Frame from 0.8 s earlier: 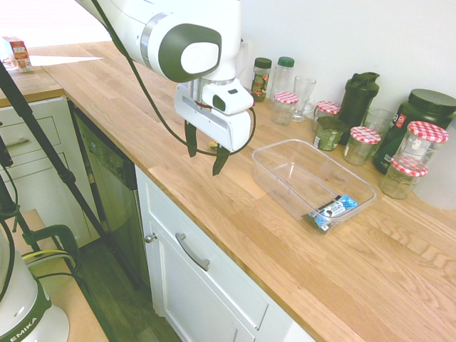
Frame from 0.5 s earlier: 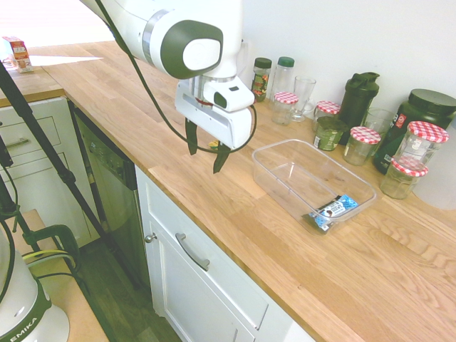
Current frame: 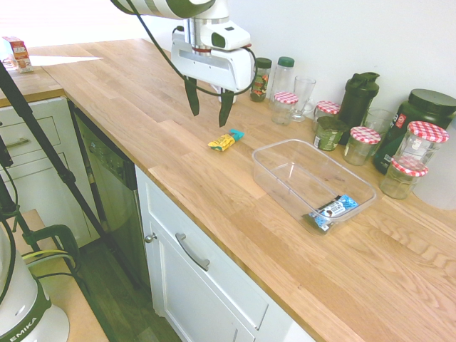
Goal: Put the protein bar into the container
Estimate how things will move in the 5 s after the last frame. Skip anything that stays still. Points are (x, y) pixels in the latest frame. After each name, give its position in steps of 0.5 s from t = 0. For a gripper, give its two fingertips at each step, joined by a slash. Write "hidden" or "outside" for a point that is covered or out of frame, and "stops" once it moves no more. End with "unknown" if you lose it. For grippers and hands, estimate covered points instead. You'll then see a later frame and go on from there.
yellow and teal protein bar: (226, 140) (226, 140) (226, 140) (226, 140) (226, 140) (226, 140) (226, 139) (229, 131) (245, 116) (276, 137) (292, 156)
gripper: (223, 124)/(199, 113) (235, 120)/(210, 112) (239, 124)/(215, 116) (242, 131)/(218, 124) (239, 141)/(216, 133) (239, 143)/(216, 135) (236, 142)/(221, 137) (235, 131)/(227, 128) (253, 113)/(244, 109) (289, 142)/(279, 136) (301, 163)/(292, 157)

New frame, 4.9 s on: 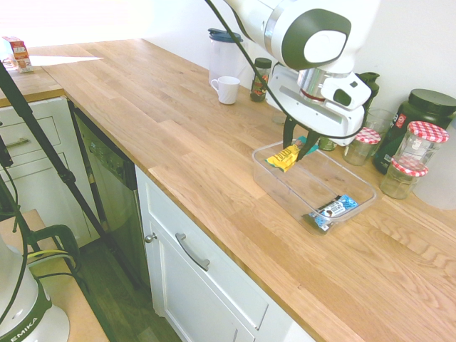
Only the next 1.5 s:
yellow and teal protein bar: (291, 155) (294, 161) (296, 168) (298, 174)
gripper: (299, 159)/(289, 153) (306, 166)/(297, 161) (306, 173)/(297, 167) (301, 177)/(293, 172)

